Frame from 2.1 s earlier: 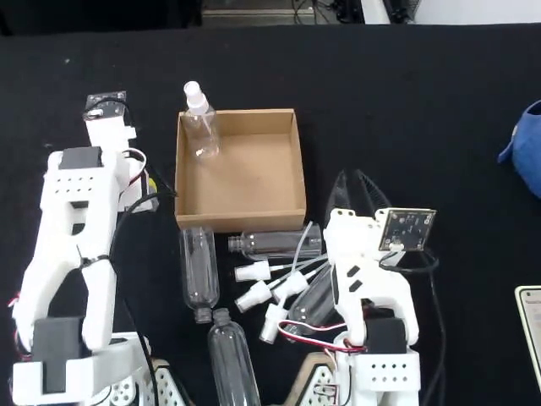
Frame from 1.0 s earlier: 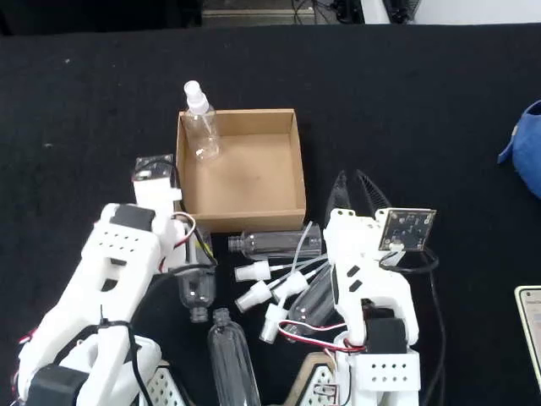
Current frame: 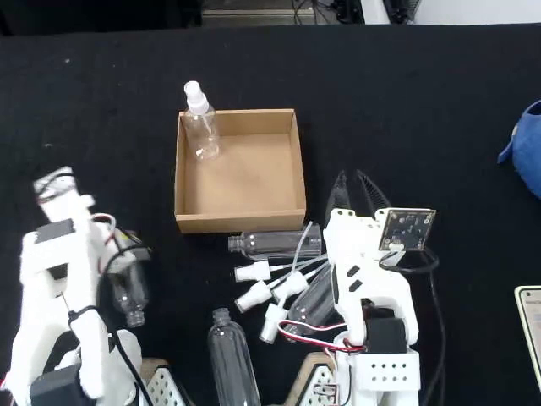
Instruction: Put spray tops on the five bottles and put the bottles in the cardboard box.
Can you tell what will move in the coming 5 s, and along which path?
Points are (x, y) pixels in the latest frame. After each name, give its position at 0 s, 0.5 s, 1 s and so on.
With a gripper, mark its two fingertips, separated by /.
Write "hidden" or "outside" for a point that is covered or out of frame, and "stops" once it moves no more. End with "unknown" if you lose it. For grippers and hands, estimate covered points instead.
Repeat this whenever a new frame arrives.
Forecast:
clear plastic bottle: (124, 280) (140, 274) (155, 268) (164, 265) (156, 271) (156, 278) (177, 276) (174, 280) (163, 286) (156, 290) (157, 290)
left gripper: (144, 250)/(103, 261) (151, 237)/(109, 246) (159, 224)/(115, 231) (162, 219)/(117, 224) (135, 229)/(90, 233) (124, 237)/(80, 236) (176, 236)/(135, 230) (185, 246)/(143, 242) (140, 251)/(99, 248) (130, 275)/(95, 260) (164, 314)/(143, 275)

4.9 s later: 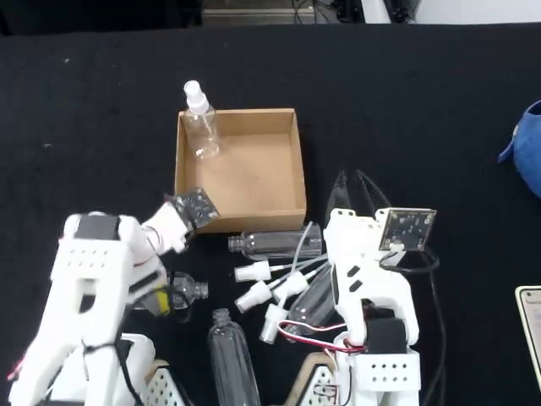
clear plastic bottle: (156, 290) (158, 292) (161, 297) (118, 286) (86, 275) (72, 266) (78, 275) (72, 272) (83, 245) (94, 217) (93, 203)
left gripper: (164, 315)/(142, 275) (164, 314)/(145, 279) (165, 318)/(142, 289) (122, 314)/(97, 288) (100, 295)/(68, 279) (90, 288)/(55, 270) (88, 312)/(48, 283) (78, 303)/(46, 282) (95, 268)/(62, 258) (112, 232)/(78, 233) (118, 214)/(84, 224)
right gripper: (343, 170)/(357, 169) (343, 170)/(357, 169) (343, 170)/(357, 169) (343, 170)/(357, 169) (343, 170)/(357, 169) (342, 172)/(355, 171) (342, 172)/(355, 171) (342, 172)/(355, 171) (331, 179)/(345, 176) (321, 187)/(335, 181) (301, 211)/(317, 201)

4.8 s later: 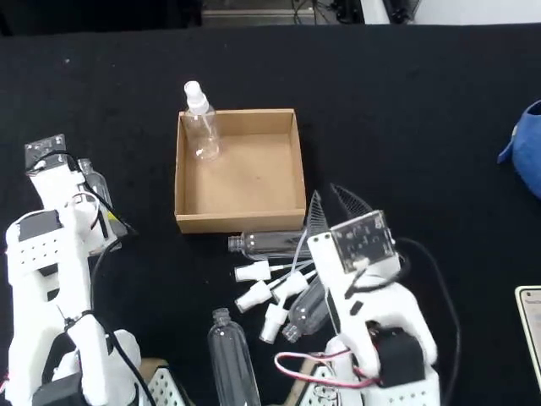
clear plastic bottle: (96, 204) (83, 205) (57, 215) (53, 218) stops
white spray top with tube: (306, 277) (306, 277) (306, 277) (306, 277) (306, 277) (307, 278) (309, 280) (299, 286) (284, 294) (281, 294) hidden
white spray top with tube: (280, 304) (280, 304) (280, 304) (280, 304) (280, 304) (278, 302) (274, 299) (292, 296) (317, 288) (314, 283) (315, 283)
clear plastic bottle: (322, 298) (322, 298) hidden (322, 298) (322, 298) (324, 299) (330, 303) (332, 304) stops
left gripper: (118, 217)/(84, 222) (112, 213)/(79, 227) (88, 217)/(56, 237) (81, 220)/(51, 241) (74, 225)/(46, 246) stops
right gripper: (315, 190)/(330, 184) (279, 244)/(295, 227) (249, 290)/(259, 266) (261, 298)/(267, 275) (275, 298)/(276, 275) (287, 301)/(278, 281) (284, 300)/(276, 283) (277, 304)/(269, 288) (269, 310)/(262, 295) (266, 310)/(260, 295) (250, 301)/(246, 285)

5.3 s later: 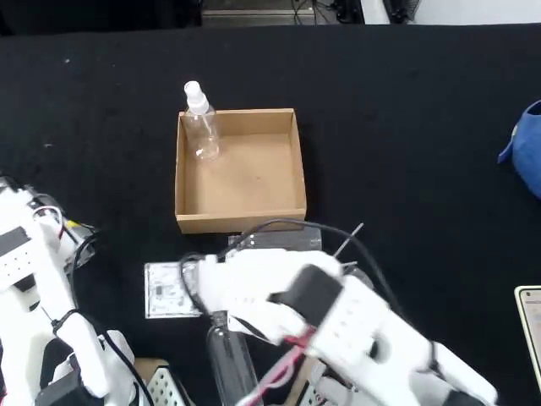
clear plastic bottle: (52, 220) (44, 140) (127, 122) (188, 156) (204, 172) (205, 173) (206, 174) (207, 174) (208, 174) (216, 178) (232, 187)
white spray top with tube: hidden (281, 190) (320, 116) (317, 53) (286, 32) (243, 39) (213, 59) (207, 90) (201, 121) (207, 143) (229, 152)
left gripper: (79, 223)/(49, 244) (87, 159)/(44, 169) (164, 147)/(112, 146) (223, 177)/(169, 164) (238, 185)/(185, 171) (239, 183)/(187, 171) (239, 183)/(188, 170) (240, 184)/(188, 172) (241, 185)/(188, 173) (248, 190)/(198, 176) (264, 201)/(217, 182)
right gripper: (240, 296)/(238, 279) (253, 179)/(270, 160) (294, 90)/(335, 77) (292, 23)/(344, 12) (259, 2)/(312, 0) (215, 0)/(263, 0) (187, 20)/(229, 16) (186, 70)/(220, 56) (184, 120)/(211, 95) (201, 165)/(224, 138) (231, 199)/(270, 170)

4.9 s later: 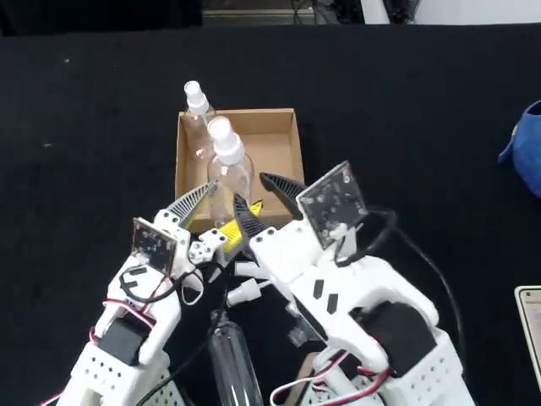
clear plastic bottle: (231, 186) (233, 188) (232, 188) (232, 188) (232, 188) (232, 188) (141, 166) (38, 143) hidden hidden hidden
white spray top with tube: (227, 151) (230, 153) (229, 152) (229, 152) (229, 152) (229, 152) (124, 132) (23, 114) hidden hidden hidden
left gripper: (262, 200)/(216, 181) (265, 202)/(218, 183) (265, 202)/(217, 183) (265, 202)/(217, 183) (265, 202)/(217, 183) (265, 202)/(216, 183) (177, 173)/(126, 170) (73, 142)/(27, 157) (24, 158)/(0, 180) (0, 194)/(0, 219) (0, 208)/(0, 234)
right gripper: (236, 195)/(260, 174) (227, 203)/(282, 164) (228, 204)/(286, 163) (218, 209)/(275, 166) (206, 209)/(261, 164) (205, 206)/(260, 161) (292, 175)/(323, 156) (328, 173)/(337, 172) (321, 182)/(329, 182) stops

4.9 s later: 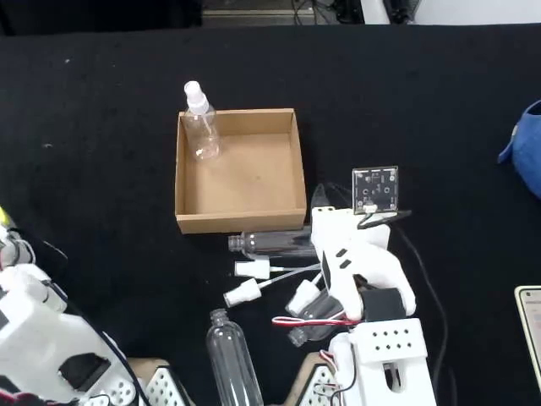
left gripper: (0, 207)/(0, 233) (1, 214)/(0, 240) (2, 217)/(0, 242) (2, 219)/(0, 244) (4, 219)/(0, 246) (14, 213)/(0, 250) (4, 211)/(0, 247) (3, 204)/(0, 238) (2, 197)/(0, 229) (1, 189)/(0, 220) (0, 189)/(0, 220)

